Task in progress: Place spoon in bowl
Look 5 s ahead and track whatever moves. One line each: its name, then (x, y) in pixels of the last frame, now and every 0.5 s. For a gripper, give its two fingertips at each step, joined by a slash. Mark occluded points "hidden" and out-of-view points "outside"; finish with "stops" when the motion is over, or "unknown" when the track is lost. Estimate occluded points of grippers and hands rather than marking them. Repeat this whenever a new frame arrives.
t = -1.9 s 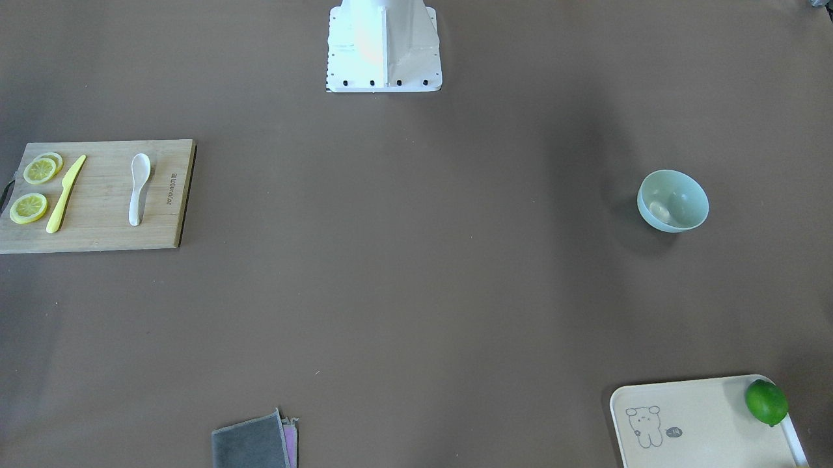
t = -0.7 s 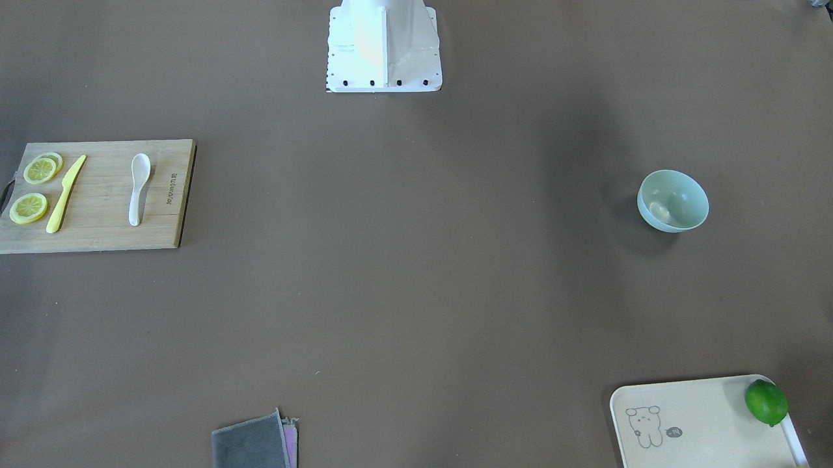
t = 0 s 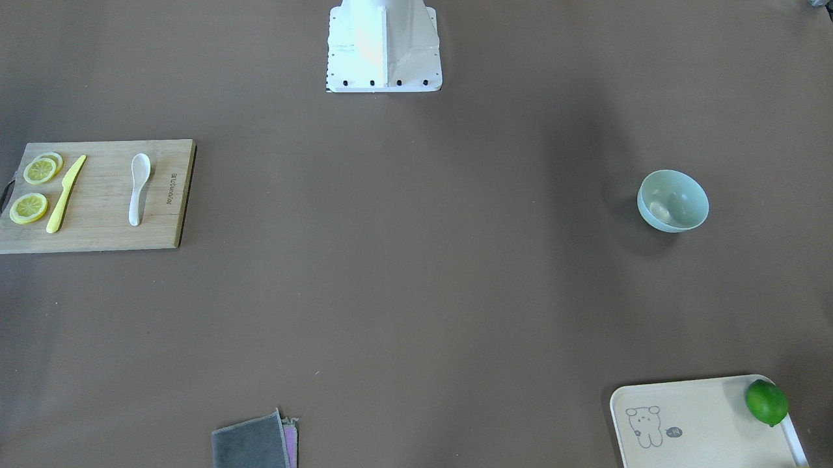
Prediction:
pale green bowl: (673, 202) (673, 202) (673, 202) (673, 202) (673, 201) (672, 201) (671, 200) (663, 202) (644, 205) (596, 238) (517, 235)
robot's left gripper: outside outside outside/(811, 174) (776, 207)/(736, 199) (738, 211)/(700, 202) (721, 210)/(685, 199) (713, 210)/(681, 199) (694, 205)/(691, 204) (675, 205)/(674, 204) (628, 241)/(627, 241) (533, 242)/(531, 242)

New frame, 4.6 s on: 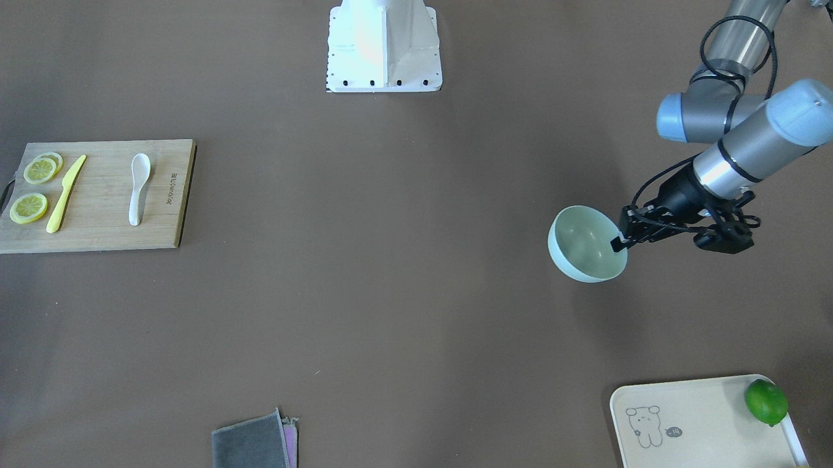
pale green bowl: (587, 244) (505, 234) (423, 223) (396, 219) stops
robot's left gripper: (618, 246)/(617, 246) (519, 239)/(517, 239) (444, 218)/(442, 218) (430, 216)/(428, 216) (438, 216)/(423, 216) (470, 217)/(424, 215) (540, 242)/(491, 239) (566, 252)/(515, 248) stops
robot's right gripper: outside outside outside outside outside outside (55, 244)/(2, 246) (110, 219)/(61, 222) (141, 202)/(96, 207) (150, 206)/(107, 209) (147, 210)/(118, 212)

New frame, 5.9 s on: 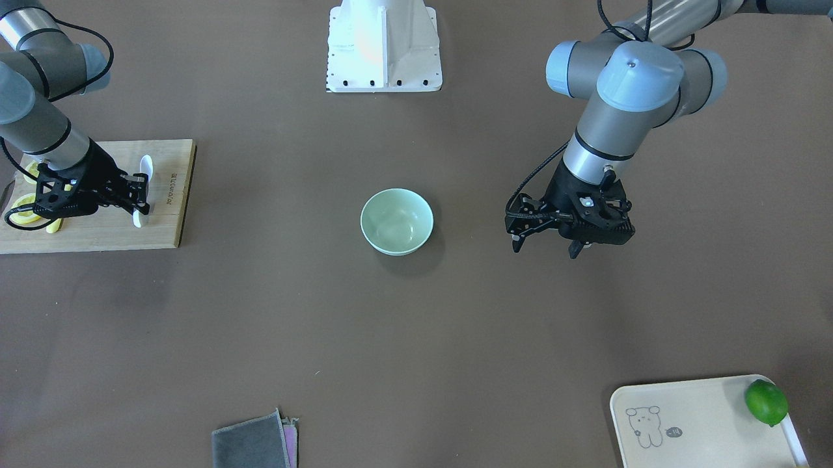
white spoon: (142, 189) (185, 197) (228, 205) (298, 209) (354, 215) (372, 226) (381, 244) (390, 241) (393, 238) stops
robot's left gripper: (570, 255)/(518, 249) (574, 257)/(522, 251) (594, 263)/(542, 259) (603, 264)/(551, 261) (618, 266)/(567, 263) (665, 266)/(614, 262) (675, 268)/(624, 264) (683, 270)/(632, 268) (689, 273)/(638, 271) (691, 275)/(639, 273) (716, 283)/(663, 283)
robot's right gripper: (149, 212)/(140, 213) (166, 225)/(157, 225) (220, 237)/(210, 235) (307, 247)/(298, 243) (346, 241)/(338, 237) (366, 256)/(357, 252) (372, 273)/(363, 269) (387, 266)/(378, 262) (406, 258)/(372, 247) (390, 248)/(340, 239) (294, 257)/(236, 256)

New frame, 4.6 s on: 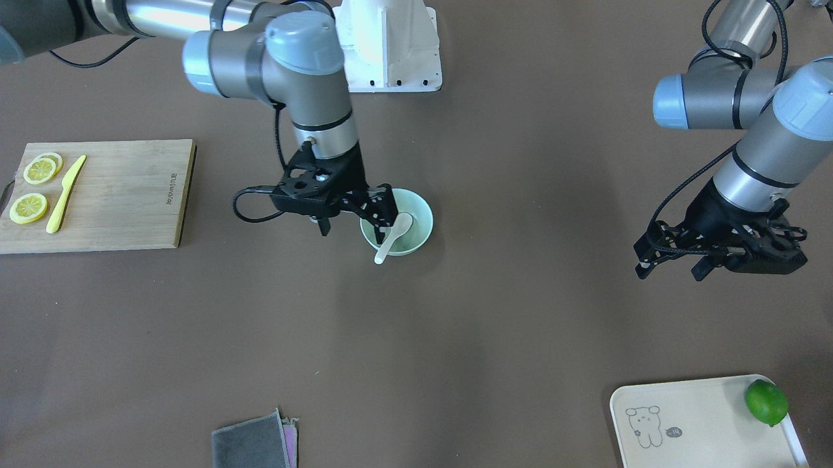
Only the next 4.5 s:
robot's left gripper: (692, 277)/(640, 274) (721, 284)/(668, 284) (752, 292)/(699, 294) outside/(804, 266) outside outside stops
robot's right gripper: (377, 247)/(326, 239) (280, 261)/(222, 260) (191, 284)/(132, 277) (16, 261)/outside outside outside outside outside stops

